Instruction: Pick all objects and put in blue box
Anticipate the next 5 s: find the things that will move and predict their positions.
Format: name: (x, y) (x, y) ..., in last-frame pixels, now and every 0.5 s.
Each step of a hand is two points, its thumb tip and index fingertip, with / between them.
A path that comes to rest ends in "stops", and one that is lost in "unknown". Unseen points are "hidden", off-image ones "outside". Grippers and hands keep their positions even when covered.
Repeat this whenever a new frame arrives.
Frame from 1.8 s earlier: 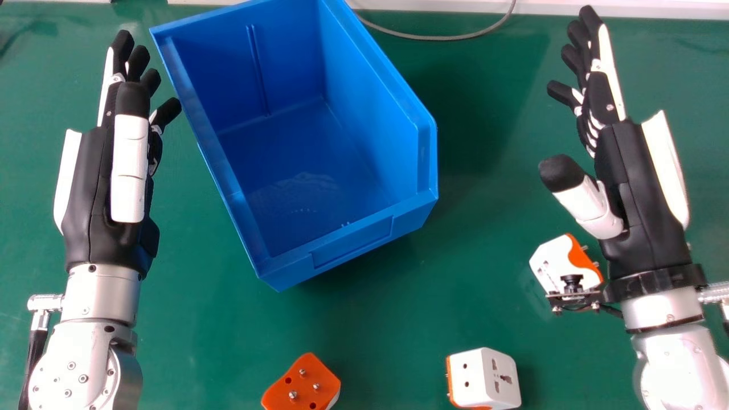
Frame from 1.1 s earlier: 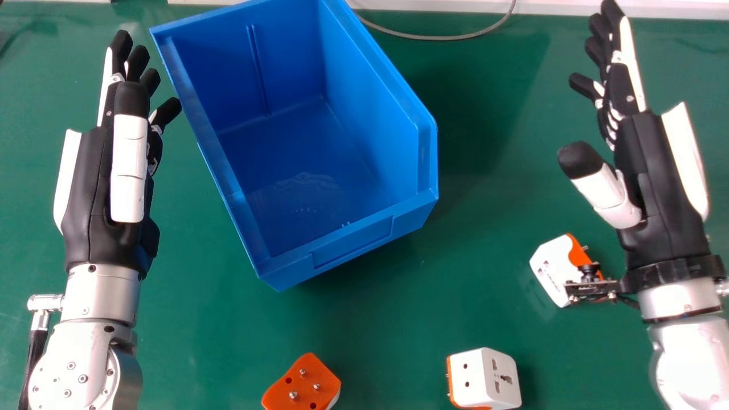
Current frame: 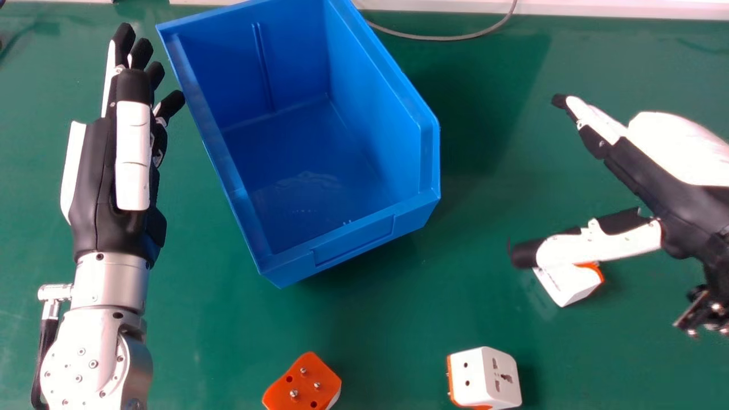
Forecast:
left robot hand: (133, 75)/(124, 30) (134, 74)/(127, 29) (136, 73)/(130, 28) (141, 72)/(138, 28) stops
right robot hand: (516, 256)/(557, 101) (544, 291)/(554, 145) (573, 326)/(550, 189) (579, 334)/(562, 203) (583, 339)/(570, 209) (583, 339)/(574, 207) (583, 336)/(579, 208) (574, 331)/(572, 207) (568, 324)/(568, 202) (559, 313)/(563, 197) (556, 318)/(558, 200)

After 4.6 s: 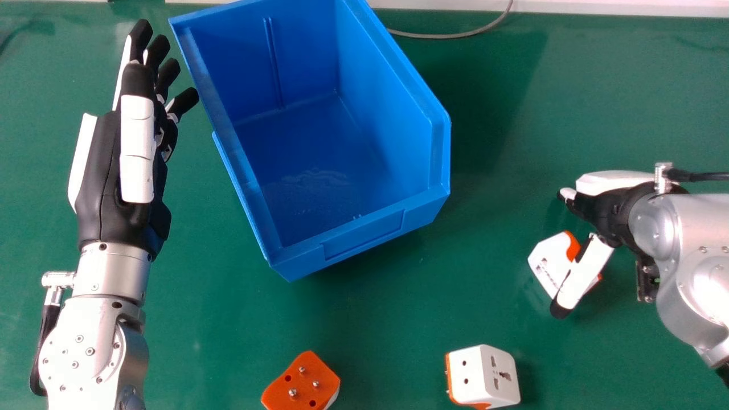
white and orange plug adapter: (566, 270) (561, 269) (559, 269) (558, 269) (556, 271) (550, 277) (556, 294) (557, 301) (550, 298) (548, 297) (567, 305)
left robot hand: (137, 69)/(142, 25) (134, 69)/(142, 24) (133, 69)/(141, 23) (131, 68)/(139, 22) (129, 66)/(137, 20) (128, 66)/(137, 19) (124, 64)/(133, 18) (120, 62)/(131, 17) stops
right robot hand: (557, 311)/(562, 196) (556, 320)/(557, 201) (558, 325)/(556, 204) (557, 329)/(550, 206) (547, 335)/(536, 206) (519, 329)/(497, 210) (524, 321)/(501, 243) (516, 319)/(502, 254) (502, 282)/(493, 223) (509, 272)/(503, 215) (552, 319)/(540, 263)

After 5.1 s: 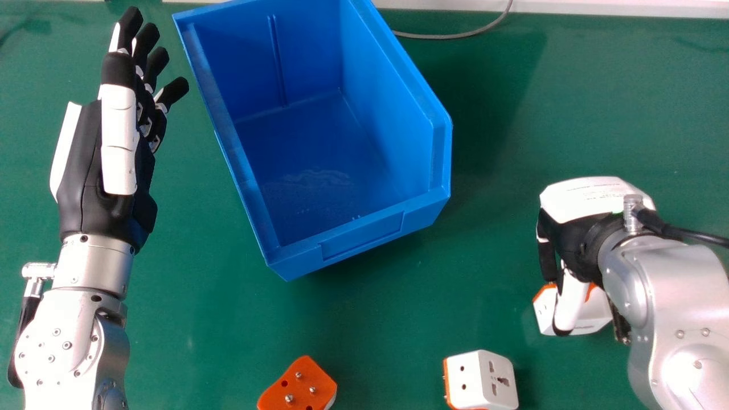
white and orange plug adapter: (572, 307) (569, 287) (568, 304) (568, 304) (568, 304) (568, 304) (573, 304) (569, 310) (571, 318) (581, 319) (564, 314)
right robot hand: (562, 330)/(549, 274) (556, 334)/(541, 246) (547, 348)/(531, 224) (567, 362)/(544, 224) (563, 368)/(544, 228) (550, 373)/(537, 242) (564, 371)/(547, 260) (566, 351)/(538, 260) (567, 350)/(543, 271) (579, 352)/(546, 273) (556, 346)/(532, 257)

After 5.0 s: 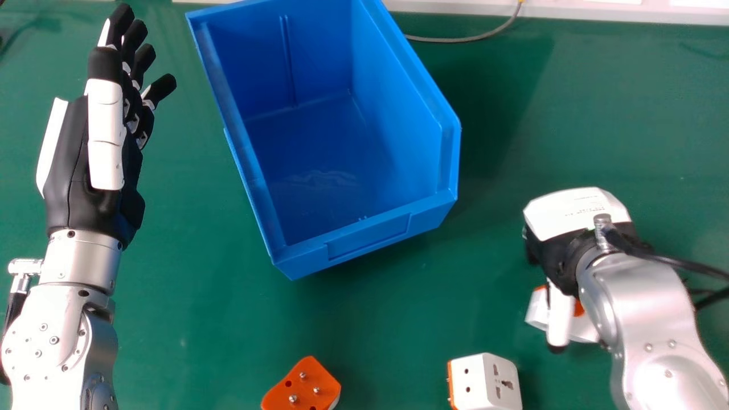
white and orange plug adapter: (564, 314) (530, 245) (525, 193) (568, 136) (510, 34) (465, 2) (381, 43) (341, 103) (339, 124) (357, 135) (345, 172)
left robot hand: (106, 54)/(123, 10) (107, 54)/(128, 9) (110, 54)/(130, 9) (121, 55)/(138, 9) (131, 54)/(143, 5) (135, 58)/(145, 6) (132, 63)/(142, 8) stops
right robot hand: (556, 346)/(532, 257) (519, 279)/(510, 189) (516, 232)/(520, 158) (549, 177)/(567, 102) (491, 81)/(512, 18) (445, 40)/(464, 0) (375, 87)/(372, 11) (344, 143)/(323, 66) (344, 163)/(319, 91) (363, 171)/(335, 104) (371, 177)/(331, 81)

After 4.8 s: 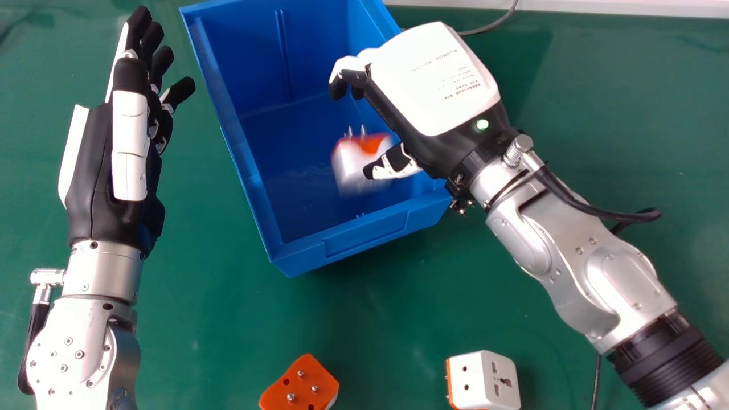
white and orange plug adapter: (362, 161) (319, 190) stops
right robot hand: (369, 172)/(336, 93) (374, 183)/(323, 63) (369, 183)/(318, 35) (410, 211)/(377, 34) (453, 239)/(435, 40) (493, 274)/(472, 80) (502, 329)/(459, 147) (499, 375)/(439, 201) (500, 403)/(422, 246) (519, 409)/(431, 289) (526, 409)/(447, 317)

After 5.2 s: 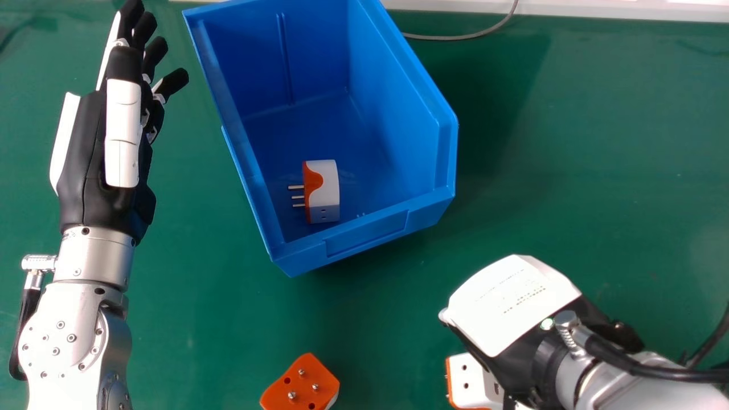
white and orange plug adapter: (483, 380) (483, 380) (483, 380) (483, 380) (483, 381) (483, 384) (483, 386) (486, 391) (492, 396) (490, 379) (483, 364)
left robot hand: (124, 54)/(134, 2) (124, 52)/(134, 2) (123, 52)/(136, 2) (122, 52)/(135, 3) (120, 49)/(134, 2) (119, 46)/(131, 1) (117, 43)/(129, 0) stops
right robot hand: (518, 409)/(444, 321) (513, 409)/(444, 322) (513, 409)/(444, 327) (509, 409)/(443, 335) (503, 409)/(440, 346) (500, 409)/(439, 354) (498, 409)/(439, 363) (497, 409)/(442, 369) (497, 409)/(448, 374) (492, 409)/(445, 357) (482, 407)/(440, 343)

